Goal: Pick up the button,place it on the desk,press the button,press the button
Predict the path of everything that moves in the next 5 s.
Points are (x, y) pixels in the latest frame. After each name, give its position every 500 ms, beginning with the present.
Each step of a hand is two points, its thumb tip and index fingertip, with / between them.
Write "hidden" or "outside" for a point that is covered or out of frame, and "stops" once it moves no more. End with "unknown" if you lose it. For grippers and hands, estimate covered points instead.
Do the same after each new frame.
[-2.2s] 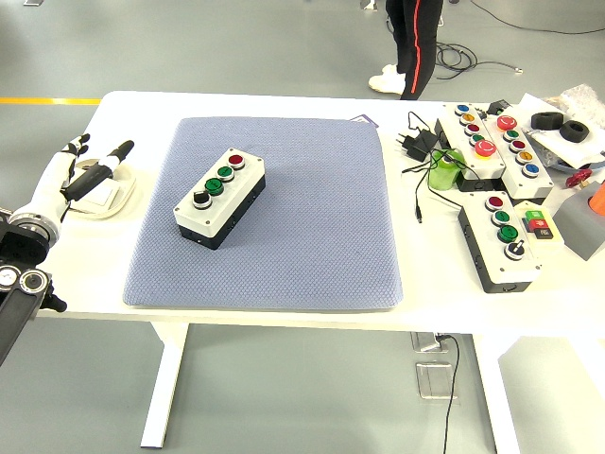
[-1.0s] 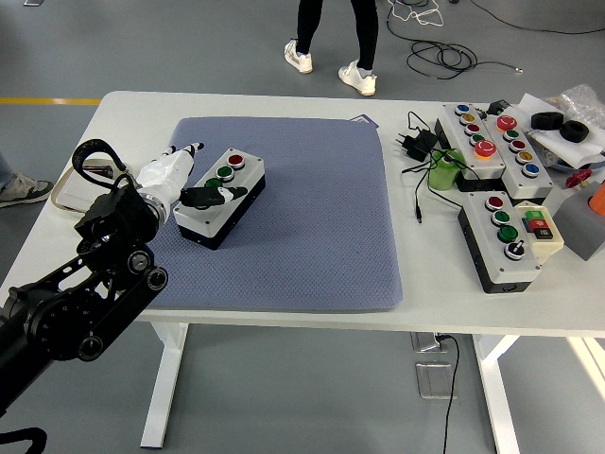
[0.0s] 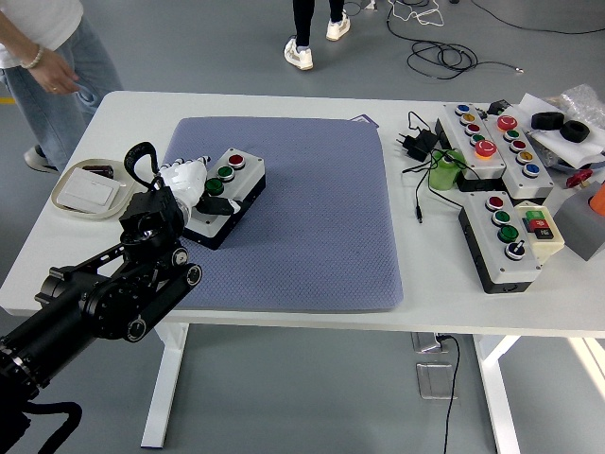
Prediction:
white and black button box: (219, 198) (216, 197) (213, 197) (214, 190) (238, 173) (261, 196) (274, 224) (276, 227) (270, 229) (262, 227) (261, 226)
white and black robot hand: (246, 205)/(209, 159) (249, 211)/(210, 161) (232, 216)/(206, 163) (230, 210)/(206, 155) (245, 197)/(234, 137) (262, 222)/(275, 159) (270, 250)/(292, 189) (273, 254)/(296, 194) (267, 254)/(290, 197) (257, 251)/(284, 199) (254, 232)/(281, 175)

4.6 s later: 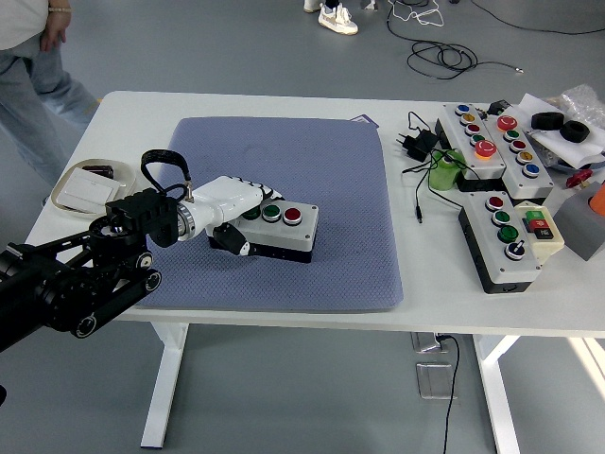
white and black robot hand: (254, 250)/(283, 199) (254, 227)/(280, 170) (255, 197)/(275, 133) (252, 182)/(265, 130) (243, 209)/(260, 180) (246, 231)/(265, 202) (254, 232)/(275, 202) (249, 239)/(272, 207) (248, 240)/(270, 208) (257, 231)/(279, 199) (272, 235)/(292, 204)

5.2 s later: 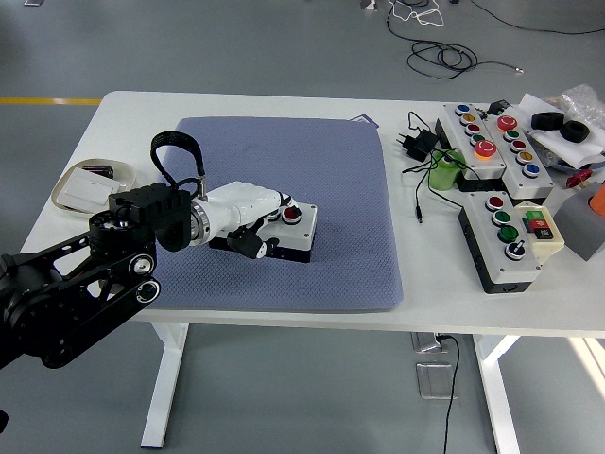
white and black robot hand: (277, 241)/(297, 210) (272, 241)/(292, 210) (272, 246)/(292, 214) (271, 232)/(289, 198) (256, 152)/(266, 123) (159, 29)/(184, 50) (67, 26)/(95, 45) (35, 66)/(60, 75) (67, 100)/(89, 106) (85, 111)/(109, 116) (78, 109)/(102, 115)

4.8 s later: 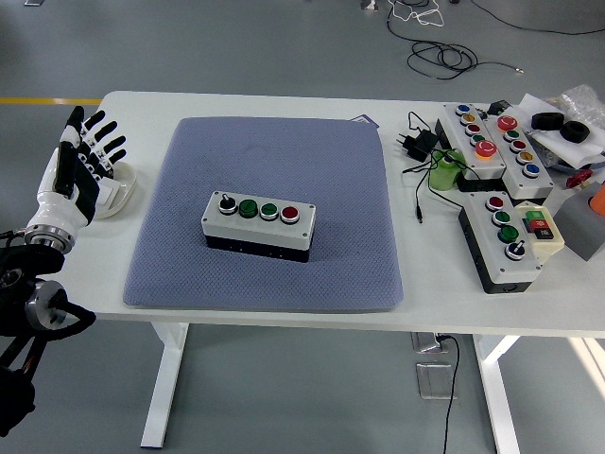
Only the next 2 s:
robot's left hand: (96, 122) (91, 124) (85, 116) (89, 114) (89, 112)

